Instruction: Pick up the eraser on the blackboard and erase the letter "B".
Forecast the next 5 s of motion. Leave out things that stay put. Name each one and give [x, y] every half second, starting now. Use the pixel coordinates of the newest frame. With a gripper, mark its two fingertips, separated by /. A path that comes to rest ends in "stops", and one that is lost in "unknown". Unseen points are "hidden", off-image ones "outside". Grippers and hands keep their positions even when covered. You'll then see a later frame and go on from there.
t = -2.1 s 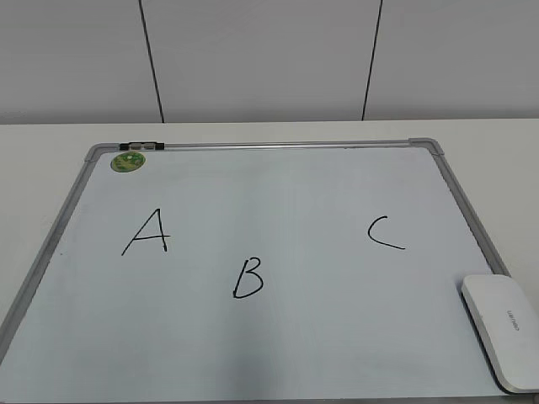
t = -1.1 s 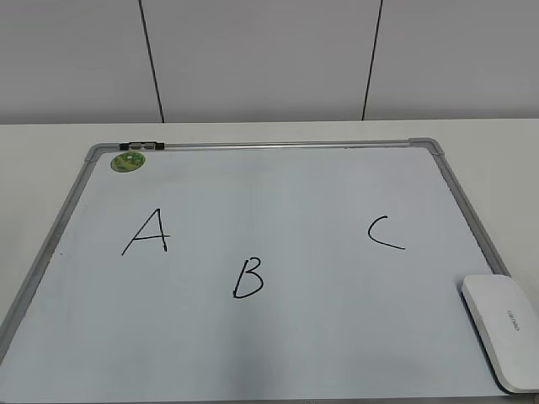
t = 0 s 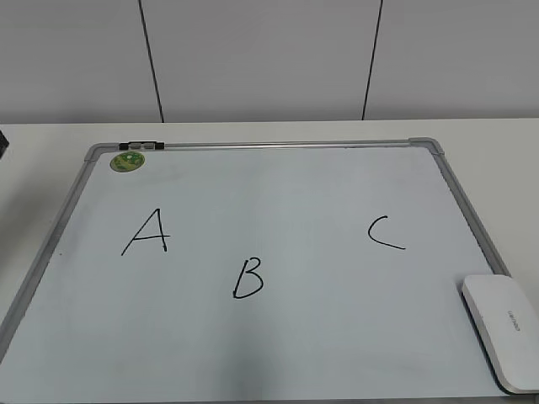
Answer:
robot's left gripper: outside/[4, 194] [12, 207]/[35, 208] [41, 217]/[61, 217] [53, 239]/[72, 240] [62, 243]/[70, 243] [67, 243]/[68, 243] stops
robot's right gripper: outside outside outside outside outside outside outside outside [515, 326]/outside [474, 325]/outside [488, 321]/outside

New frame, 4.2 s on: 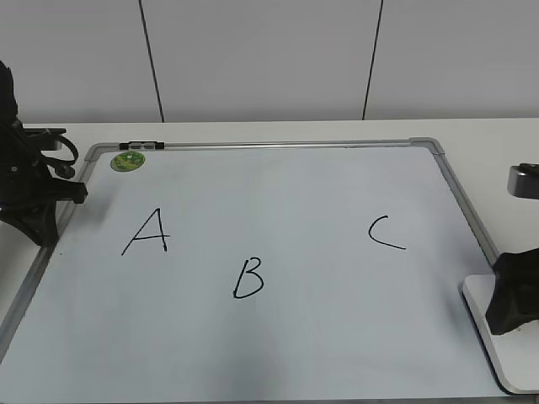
white rectangular eraser: [510, 331] [510, 331] [510, 331] [510, 331] [510, 331] [510, 330] [455, 292] [363, 247] [307, 245] [288, 261] [252, 289]
robot's right gripper: [502, 330]/outside [485, 324]/outside [493, 315]/outside [485, 328]/outside [479, 337]/[535, 334] [486, 338]/[535, 333] [448, 280]/[495, 276] [331, 245]/[370, 234] [281, 247]/[316, 235] [266, 262]/[301, 245] [222, 294]/[259, 273]

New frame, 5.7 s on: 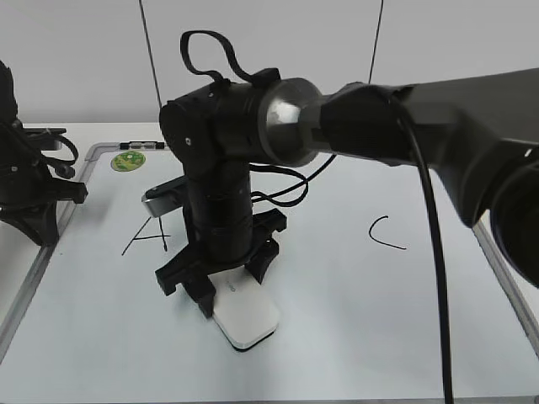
white rectangular eraser: [233, 304] [260, 282] [304, 250] [268, 280] [232, 309] [249, 309] [333, 270] [416, 232] [466, 211] [464, 218] [462, 224]
robot's right gripper: [210, 308]/[248, 282] [237, 285]/[272, 263] [283, 252]/[317, 237] [247, 277]/[282, 256] [181, 334]/[222, 305] [207, 279]/[246, 254] [360, 193]/[398, 183] [434, 200]/[475, 196] [443, 208]/[483, 207] [443, 208]/[483, 207] [440, 227]/[479, 225]

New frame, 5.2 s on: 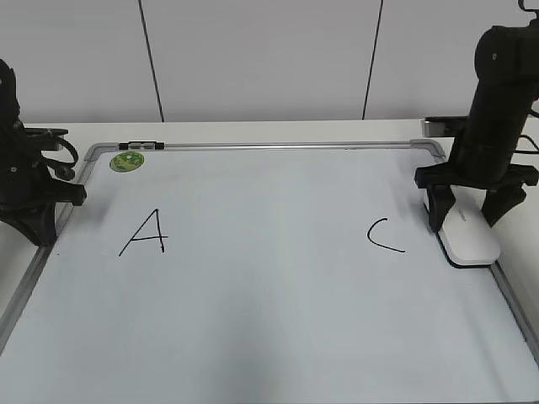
robot's left gripper: [62, 244]/[65, 244] [50, 233]/[72, 234] [20, 209]/[63, 210] outside/[12, 202] outside outside stops
robot's right gripper: [438, 228]/[481, 226] [438, 221]/[484, 219] [443, 194]/[489, 194] [455, 195]/[508, 187] [504, 256]/outside outside outside stops

